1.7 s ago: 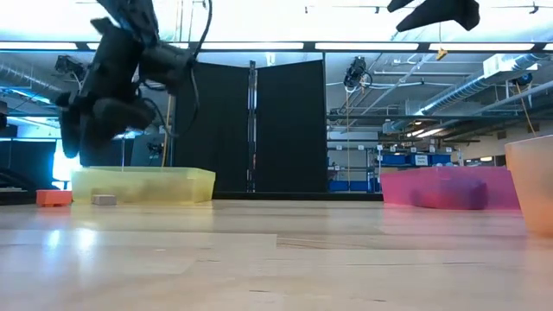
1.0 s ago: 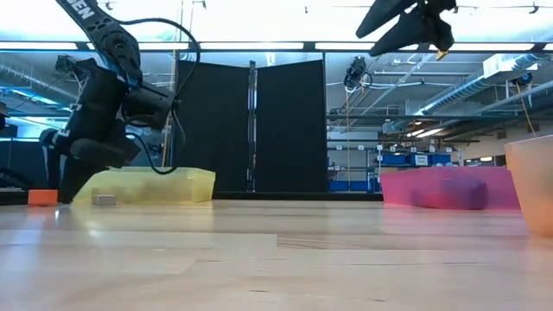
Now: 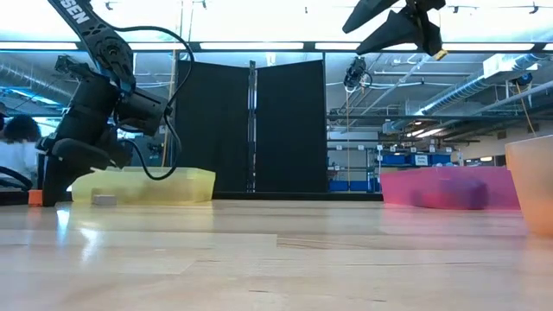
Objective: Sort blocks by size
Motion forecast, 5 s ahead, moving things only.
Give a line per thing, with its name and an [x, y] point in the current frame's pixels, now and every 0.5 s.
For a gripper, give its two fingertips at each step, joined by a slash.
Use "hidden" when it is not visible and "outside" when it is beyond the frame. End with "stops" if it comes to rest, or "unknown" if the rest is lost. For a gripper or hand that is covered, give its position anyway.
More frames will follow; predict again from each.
orange block: [45, 198] [128, 158] [207, 111] [265, 32] hidden hidden hidden hidden [387, 39] [423, 83] hidden
robot's left gripper: [37, 202]/[41, 209] [64, 193]/[70, 195] [228, 109]/[238, 94] [281, 20]/outside outside outside outside [316, 0]/outside [313, 13]/outside [313, 2]/outside outside
robot's right gripper: [346, 35]/[357, 54] [370, 33]/[379, 54] [396, 20]/[403, 35] outside outside outside outside outside/[308, 0] [382, 40]/[387, 46] [422, 118]/[432, 117] [436, 164]/[453, 164]

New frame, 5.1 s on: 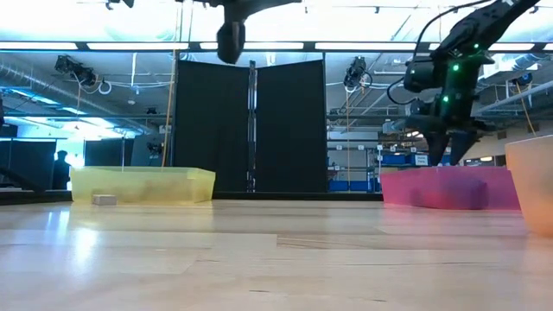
small wooden block: [105, 200] [105, 200] [105, 200] [105, 200] [105, 200] [105, 200] [105, 200] [105, 200] [105, 200] [110, 170] [118, 129]
robot's left gripper: outside [237, 52]/[237, 51] [220, 85]/[221, 84] [195, 122]/[210, 111] [159, 160]/[192, 151] [109, 171]/[145, 174] [92, 186]/[127, 196] [85, 193]/[120, 203] [86, 202]/[109, 207] [57, 194]/[75, 202] [73, 138]/[92, 146]
robot's right gripper: [436, 165]/[453, 165] [431, 153]/[453, 156] [418, 134]/[438, 144] [401, 123]/[419, 136] [395, 118]/[410, 131] [395, 118]/[409, 131] [396, 118]/[409, 131] [397, 118]/[410, 131] [397, 118]/[409, 131] [396, 118]/[409, 131] [390, 114]/[403, 127]

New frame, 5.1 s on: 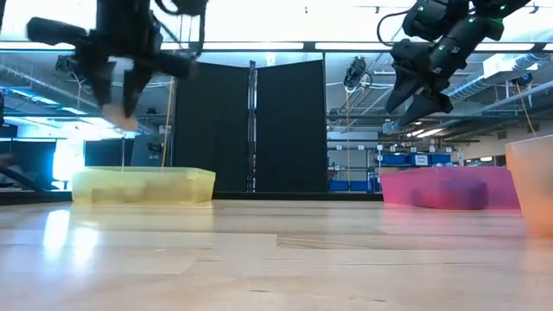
small wooden block: [120, 117] [142, 128] [129, 166] hidden hidden hidden hidden hidden hidden hidden hidden
robot's left gripper: [104, 114]/[121, 119] [129, 121]/[140, 125] [126, 164]/[136, 168] [121, 166]/[135, 172] [122, 142]/[137, 148] [105, 128]/[126, 129] outside/[1, 118] outside outside outside outside
robot's right gripper: [387, 112]/[400, 126] [377, 104]/[392, 120] [369, 99]/[386, 115] [366, 96]/[383, 111] [364, 92]/[379, 109] [361, 76]/[371, 98] [369, 56]/[372, 83] [374, 51]/[375, 78] stops

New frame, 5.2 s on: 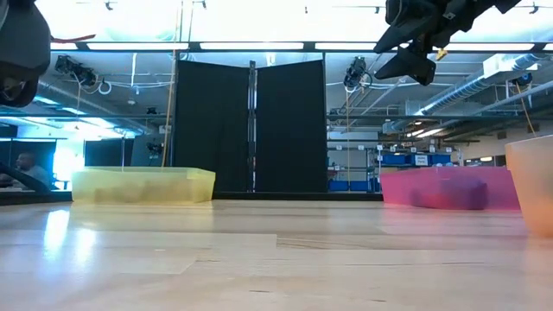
long wooden block: hidden hidden hidden hidden hidden hidden hidden [36, 179] [200, 116] [162, 157] [152, 167]
robot's left gripper: outside outside outside outside outside outside outside [57, 175]/[56, 177] [206, 106]/[209, 106] [168, 147]/[175, 148] [146, 158]/[155, 161]
robot's right gripper: [375, 53]/[376, 78] [375, 54]/[376, 78] [377, 56]/[378, 79] [376, 56]/[378, 79] [376, 57]/[378, 79] [376, 57]/[378, 78] [375, 56]/[377, 77] [365, 55]/[369, 74] [352, 52]/[359, 70] [350, 55]/[358, 72] [350, 56]/[359, 72]

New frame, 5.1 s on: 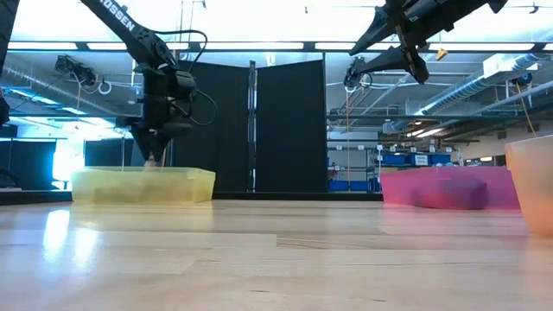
robot's left gripper: [146, 158]/[156, 161] [151, 150]/[163, 153] [164, 95]/[177, 94] [139, 72]/[159, 66] outside outside outside outside outside outside outside
robot's right gripper: [350, 56]/[359, 72] [350, 57]/[359, 72] [352, 60]/[359, 73] [362, 68]/[367, 82] [370, 74]/[373, 87] [375, 65]/[376, 80] [378, 61]/[378, 77] stops

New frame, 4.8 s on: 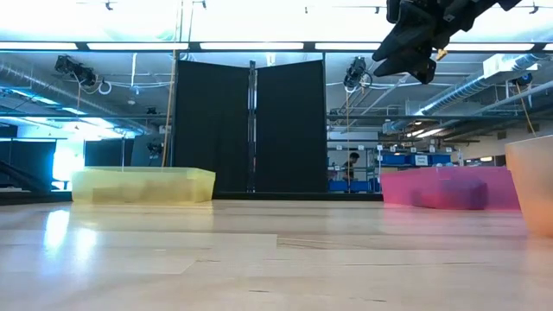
red block: hidden hidden hidden [269, 56] [303, 20] hidden hidden hidden hidden hidden [403, 73]
robot's left gripper: outside outside [66, 126]/[72, 122] [294, 70]/[301, 60] [318, 27]/[319, 15] outside outside outside [297, 13]/outside [303, 19]/outside [306, 47]/[308, 34]
robot's right gripper: [374, 61]/[375, 75] [371, 57]/[373, 72] [367, 51]/[368, 65] [368, 50]/[366, 65] [345, 8]/[345, 30] [326, 0]/[334, 18] outside/[292, 3] outside/[276, 7] [268, 6]/[277, 11] [318, 14]/[328, 16] [392, 96]/[406, 97]

